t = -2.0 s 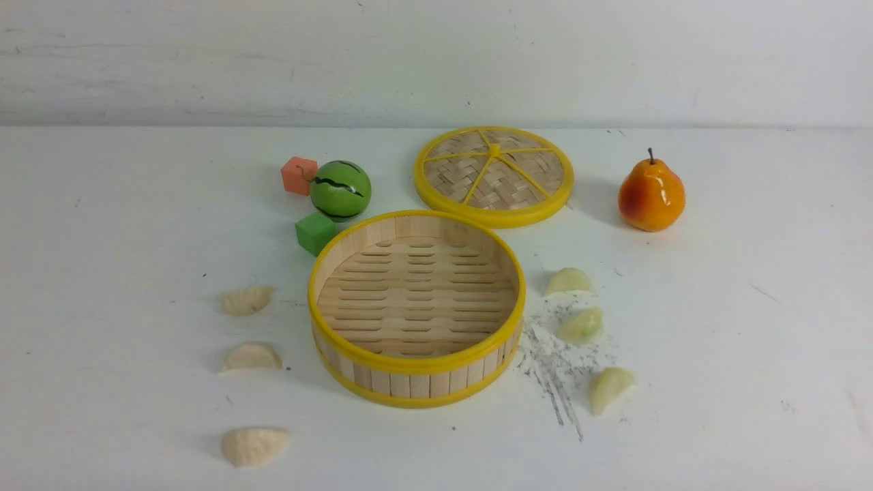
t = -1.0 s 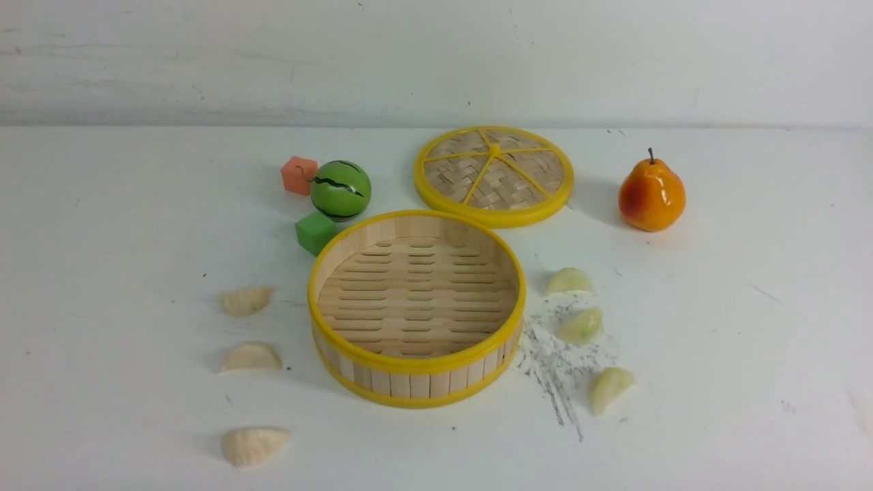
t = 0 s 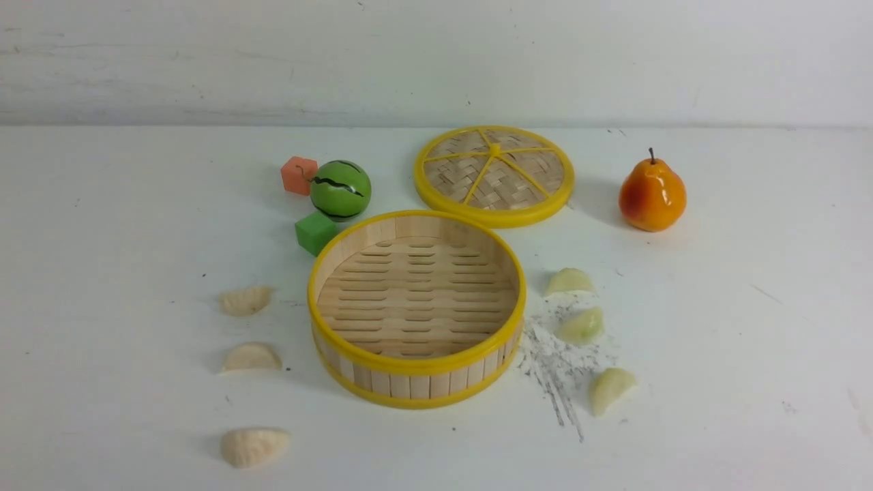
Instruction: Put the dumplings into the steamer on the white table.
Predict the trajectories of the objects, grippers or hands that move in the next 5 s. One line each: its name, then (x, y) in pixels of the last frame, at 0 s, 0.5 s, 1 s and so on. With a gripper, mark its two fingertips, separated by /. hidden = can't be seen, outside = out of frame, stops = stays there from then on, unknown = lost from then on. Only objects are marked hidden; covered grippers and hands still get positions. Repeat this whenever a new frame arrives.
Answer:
white dumpling: (254, 446) (254, 446) (254, 446) (269, 418) (295, 372) (329, 326) (385, 286) stops
white dumpling: (251, 357) (251, 357) (251, 357) (251, 357) (251, 357) (251, 357) (251, 357) (251, 357) (250, 358) (244, 356) (239, 340)
robot's left gripper: outside outside (184, 326)/(184, 326) (242, 376)/(279, 407) (260, 431)/(275, 446) (357, 257)/(378, 256) (392, 272)/(414, 270) (315, 183)/(357, 196) (255, 336)/(274, 359) (246, 345)/(266, 360) (241, 321)/(259, 325)
robot's right gripper: outside outside outside outside outside (683, 488)/(684, 486) (678, 482)/(681, 479) (678, 483)/(682, 479) outside/(678, 489) stops

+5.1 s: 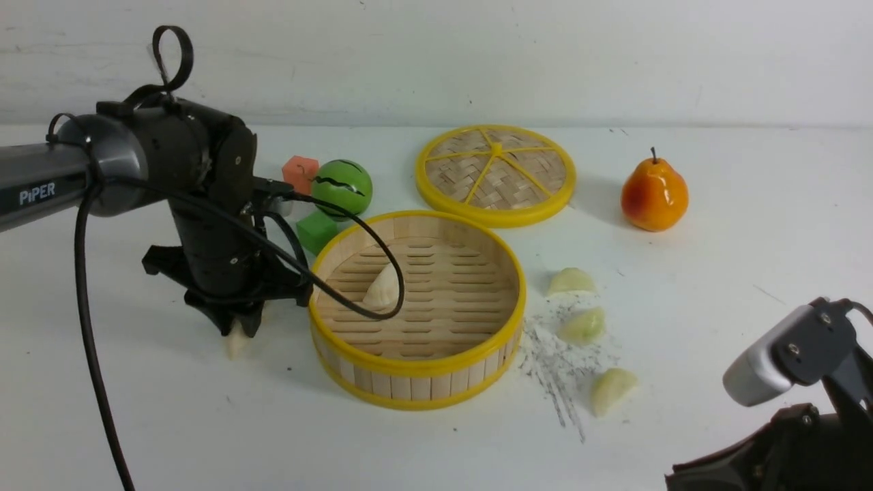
white dumpling: (237, 337) (244, 342) (237, 341) (301, 315) (417, 277) (426, 277) stops
white dumpling: hidden hidden hidden hidden (247, 300) (247, 300) (247, 300) (239, 299) (240, 298) (254, 293) (277, 269)
robot's left gripper: (240, 322)/(258, 326) (247, 335)/(265, 338) (239, 338)/(264, 343) (309, 227)/(336, 230) (419, 265)/(442, 270) (367, 215)/(408, 232) (225, 264)/(255, 273) (235, 293)/(244, 295) (245, 289)/(245, 289) (250, 287)/(259, 287) (260, 296)/(277, 296)

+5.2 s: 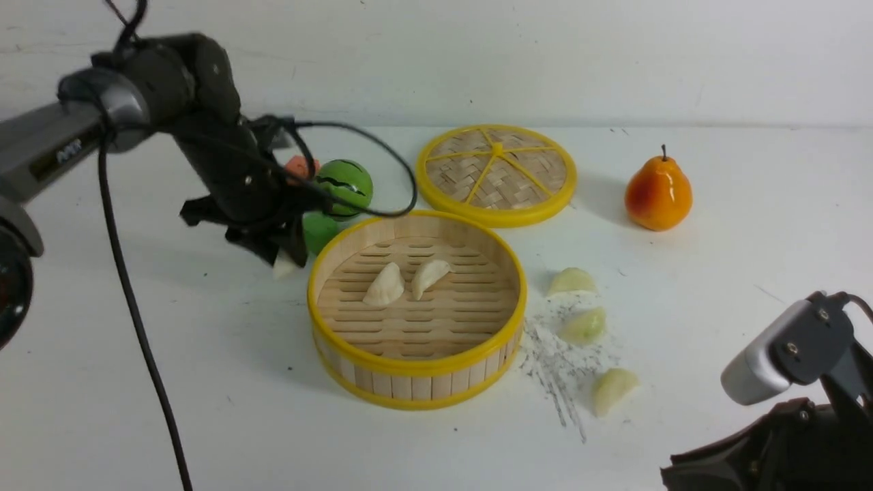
white dumpling: (286, 259) (461, 267) (467, 273) (467, 272) (468, 271) (468, 270) (468, 270) (468, 270) hidden hidden (468, 270)
pale green dumpling: (611, 389) (611, 389) (611, 389) (610, 390) (609, 391) (608, 394) (606, 399) (608, 404) (488, 361) (395, 330) (393, 334)
robot's left gripper: (291, 261)/(308, 260) (470, 264)/(487, 266) (464, 267)/(500, 273) (338, 81)/(350, 85) (38, 207)/(38, 207) outside outside outside outside stops
robot's right gripper: (667, 485)/(677, 475) (665, 481)/(675, 471) (664, 490)/(677, 479) (642, 332)/(691, 324) (600, 347)/(644, 350) (591, 373)/(623, 378) (592, 360)/(643, 369) (586, 389)/(613, 392) (484, 287)/(510, 285) (373, 329)/(405, 327) (518, 233)/(568, 235)

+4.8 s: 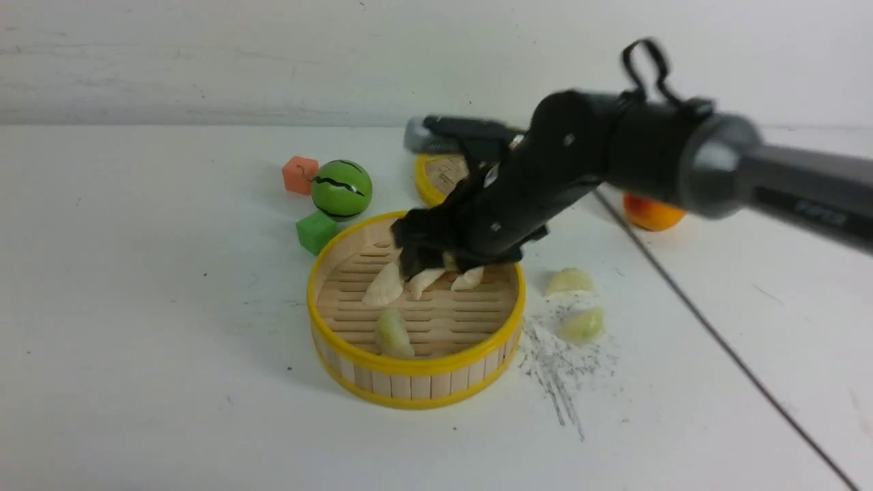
pale green dumpling: (581, 325) (585, 330) (596, 345) (480, 265) (431, 336) stops
pale green dumpling: (569, 281) (569, 281) hidden (569, 281) (569, 281) (569, 282) (568, 284) (563, 283) (513, 229) (470, 300) (470, 320)
robot's right gripper: (407, 266)/(456, 262) (563, 310)/(609, 323) (586, 319)/(600, 319) (426, 236)/(435, 234) (411, 315)/(421, 311) (450, 292)/(486, 264) (568, 297)/(589, 268) (556, 296)/(570, 278) (521, 213)/(541, 207) (460, 322)/(482, 315) (491, 207)/(534, 194)

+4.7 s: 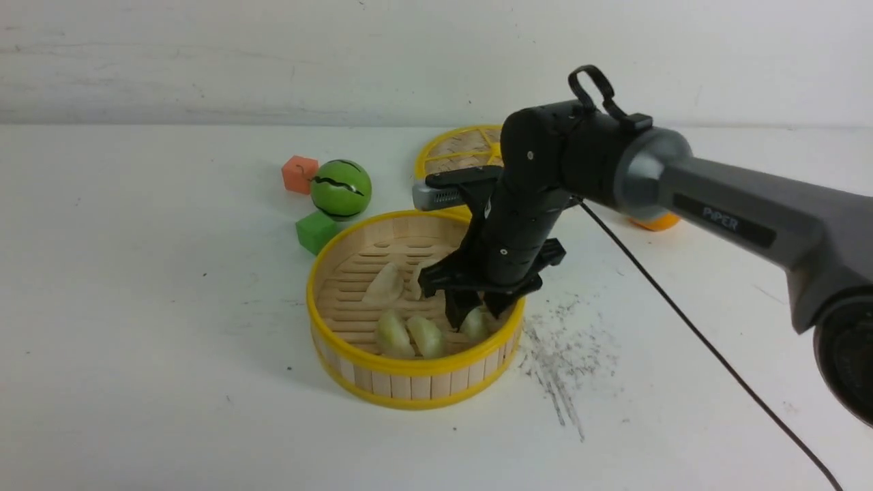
robot's right gripper: (451, 320)/(489, 310) (586, 127)/(602, 120) (686, 387)/(686, 387) (762, 461)/(762, 461) outside outside stops

